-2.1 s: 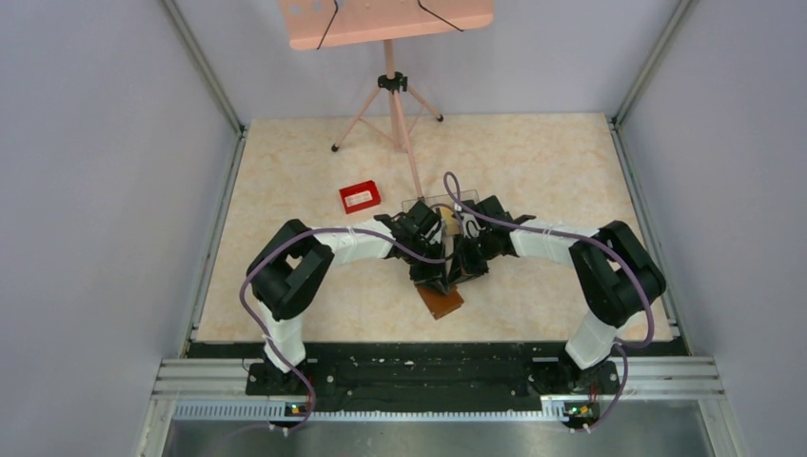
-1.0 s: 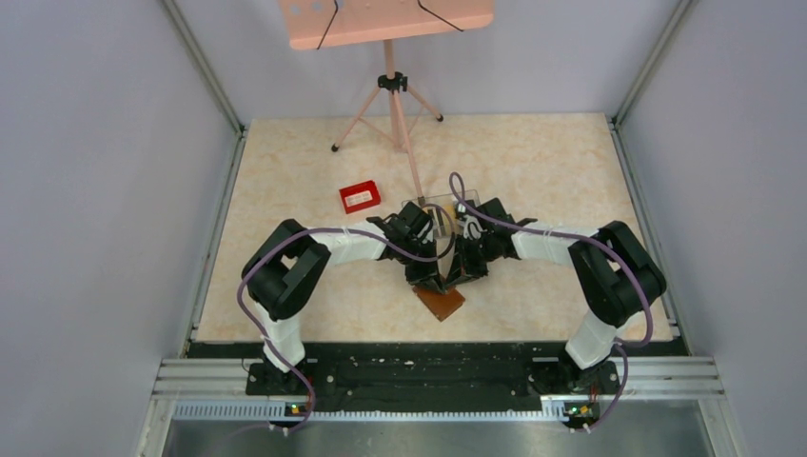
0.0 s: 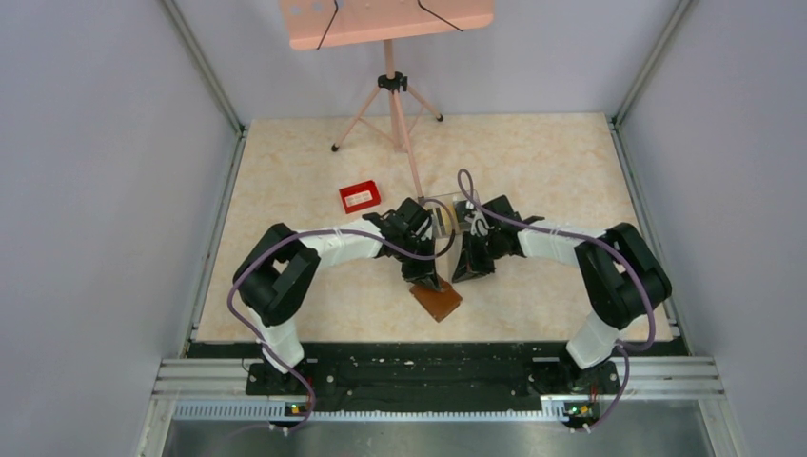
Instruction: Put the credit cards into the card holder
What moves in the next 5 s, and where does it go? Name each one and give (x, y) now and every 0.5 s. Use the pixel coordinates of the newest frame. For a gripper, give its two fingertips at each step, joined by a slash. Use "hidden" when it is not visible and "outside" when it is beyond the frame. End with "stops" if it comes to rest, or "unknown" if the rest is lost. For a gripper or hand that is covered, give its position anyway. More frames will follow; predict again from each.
robot's right gripper: (454, 279)/(454, 279) (450, 277)/(450, 277) (442, 281)/(442, 281) stops

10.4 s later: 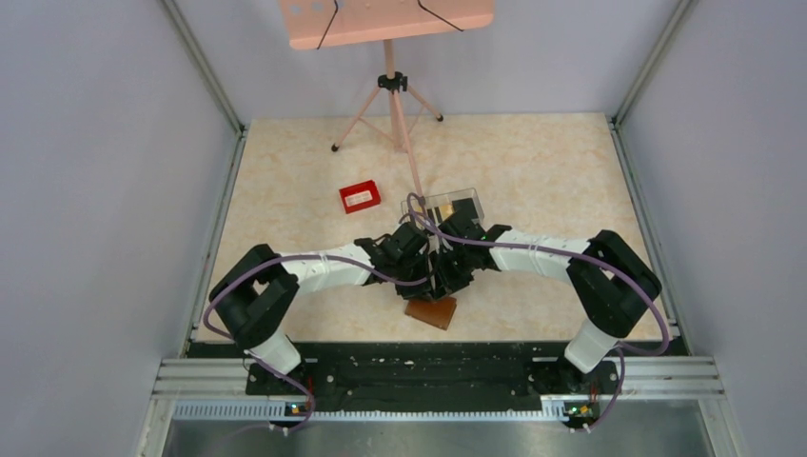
brown leather card holder: (431, 309) (431, 309) (431, 309) (430, 309) (426, 309) (422, 310) (417, 310) stops
robot's left gripper: (430, 299)/(436, 298) (434, 299)/(434, 299) (436, 297)/(436, 297) (434, 299)/(434, 299) (429, 300)/(429, 300) (424, 302)/(427, 301) (419, 303)/(422, 304) (418, 302)/(421, 303) (416, 301)/(419, 301) (409, 301)/(417, 301) (408, 292)/(416, 291)
robot's right gripper: (436, 298)/(438, 297) (437, 297)/(439, 297) (439, 295)/(439, 295) (439, 295)/(442, 294) (435, 294)/(435, 294) (429, 294)/(429, 294) (428, 296)/(428, 296) (427, 296)/(427, 296) (424, 294)/(425, 294) (420, 294)/(420, 294) (418, 298)/(418, 298)

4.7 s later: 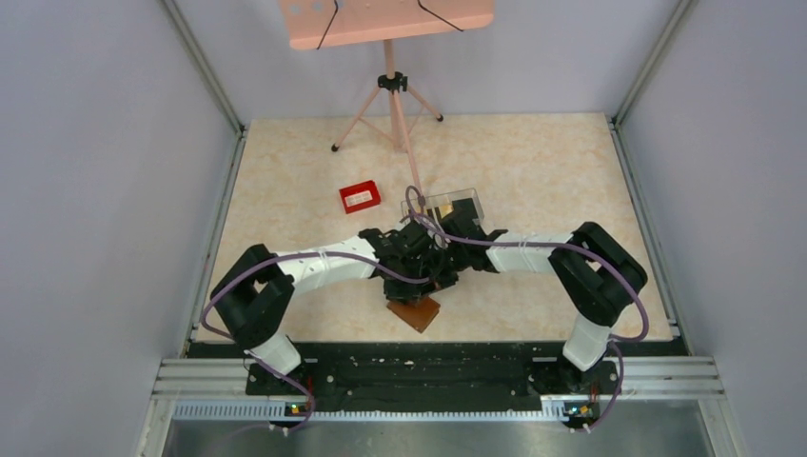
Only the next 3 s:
robot's left gripper: (406, 302)/(416, 302) (411, 289)/(418, 288) (412, 300)/(417, 300) (414, 302)/(415, 302) (413, 306)/(413, 306) (391, 303)/(417, 303) (354, 231)/(385, 221)
robot's right gripper: (417, 295)/(417, 295) (418, 299)/(418, 299) (418, 300)/(418, 300) (419, 300)/(419, 300) (420, 302)/(420, 302) (420, 298)/(428, 297) (455, 215)/(486, 214)

